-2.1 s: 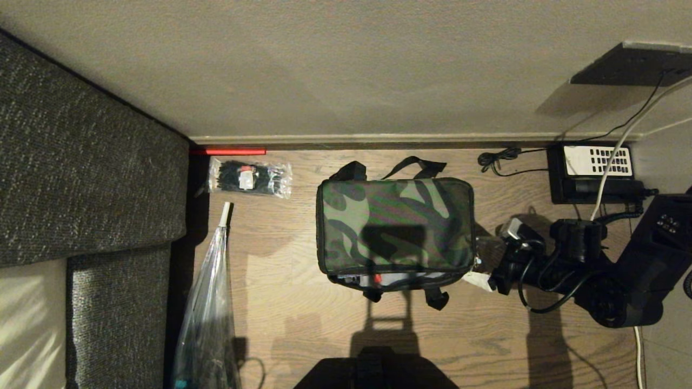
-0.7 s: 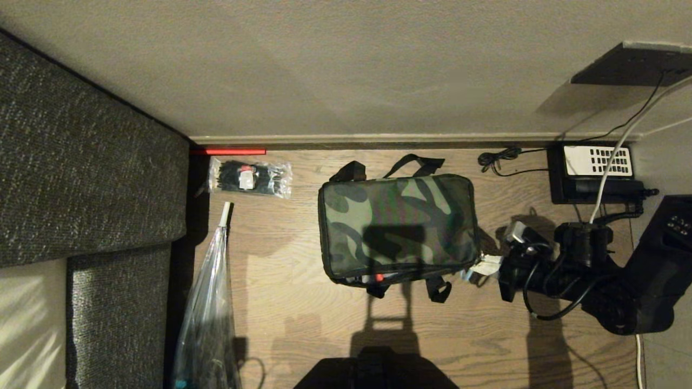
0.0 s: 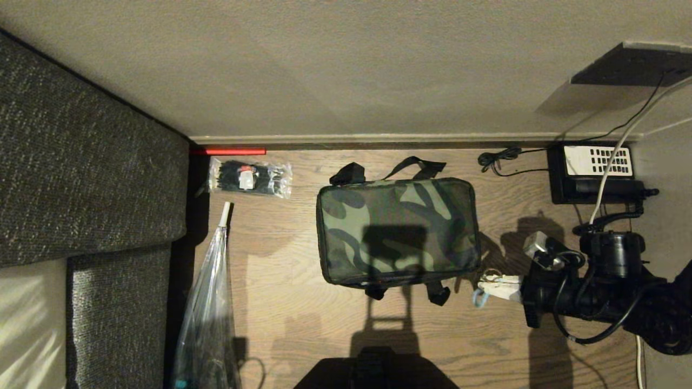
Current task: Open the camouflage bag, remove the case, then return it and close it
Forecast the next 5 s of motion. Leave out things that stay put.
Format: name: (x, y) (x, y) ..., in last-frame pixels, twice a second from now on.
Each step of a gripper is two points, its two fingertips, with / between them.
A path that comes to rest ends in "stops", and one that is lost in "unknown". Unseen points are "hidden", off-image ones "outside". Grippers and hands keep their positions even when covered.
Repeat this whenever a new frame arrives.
robot's right gripper: (480, 286)/(481, 284) (486, 284)/(487, 282) (494, 272)/(495, 270) (491, 262)/(493, 260) (490, 252)/(491, 250) (492, 245)/(493, 244) (490, 238)/(491, 237) (486, 228)/(488, 227) (487, 223)/(488, 221) (485, 217)/(486, 216) (478, 208)/(479, 207)

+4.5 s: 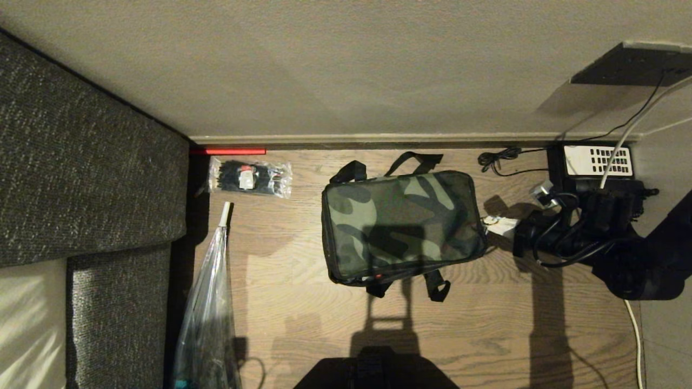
camouflage bag: (403, 227) (401, 226) (399, 225) (398, 225) (396, 227) (392, 230) (389, 232) (388, 230) (392, 230) (399, 230) (398, 228)
robot's right gripper: (485, 218)/(487, 217) (478, 209)/(480, 207) (475, 208)/(477, 207) (475, 217)/(477, 216) (468, 227)/(469, 226) (459, 242)/(460, 241) (457, 242)/(459, 241) (455, 240)/(456, 239) (471, 236)/(473, 235) (486, 230)/(487, 229) (476, 218)/(477, 217)

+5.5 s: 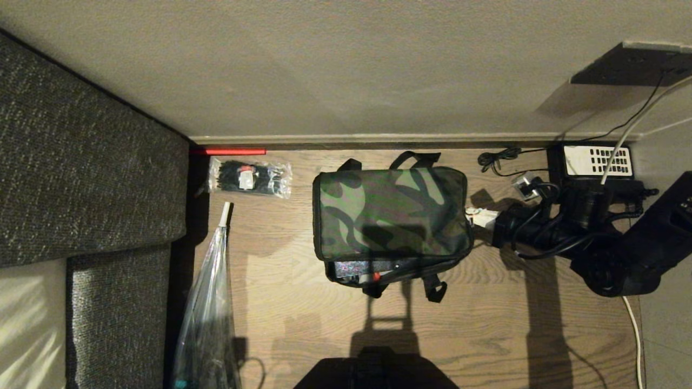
robot's right gripper: (464, 209)/(465, 208) (464, 209)/(465, 208) (471, 227)/(473, 226) (478, 240)/(479, 239) (479, 259)/(480, 258) (478, 254)/(479, 253) (477, 242)/(479, 241) (483, 243)/(484, 243) (484, 233)/(485, 233) (482, 218)/(483, 218) (481, 209)/(482, 210)

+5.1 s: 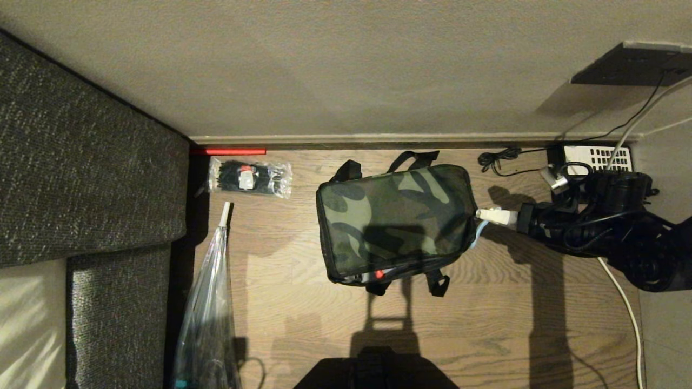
robot's right gripper: (481, 209)/(482, 209) (478, 216)/(483, 218) (487, 255)/(503, 247) (504, 267)/(528, 252) (488, 231)/(515, 218) (486, 215)/(503, 208) (484, 200)/(484, 200) (473, 200)/(473, 200) (467, 223)/(468, 223) (461, 226)/(461, 227) (456, 226)/(456, 226)

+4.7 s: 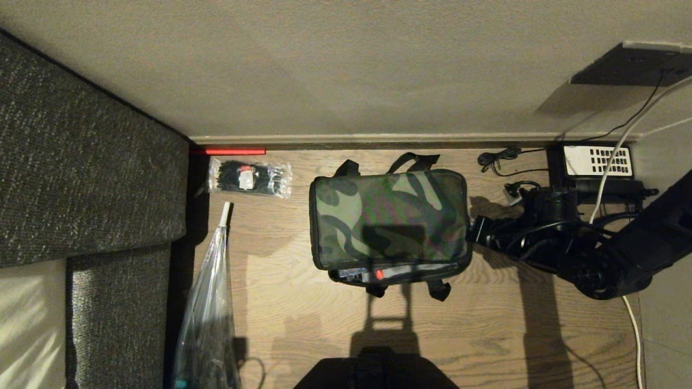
robot's right gripper: (459, 226)/(460, 226) (450, 229)/(451, 229) (458, 231)/(459, 231) (486, 230)/(486, 230) (482, 229)/(483, 229) (462, 230)/(480, 232) (460, 241)/(486, 239) (466, 250)/(496, 242) (460, 243)/(492, 234) (453, 234)/(484, 225) (448, 222)/(478, 216)

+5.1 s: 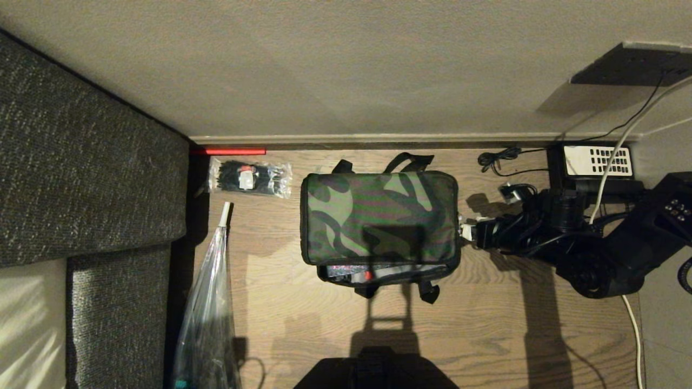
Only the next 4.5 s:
robot's right gripper: (447, 222)/(478, 216) (448, 227)/(479, 220) (457, 222)/(493, 217) (461, 222)/(497, 217) (454, 223)/(488, 216) (444, 225)/(477, 211) (445, 223)/(470, 212) (458, 217)/(458, 217) (462, 219)/(463, 219) (479, 214)/(480, 214)

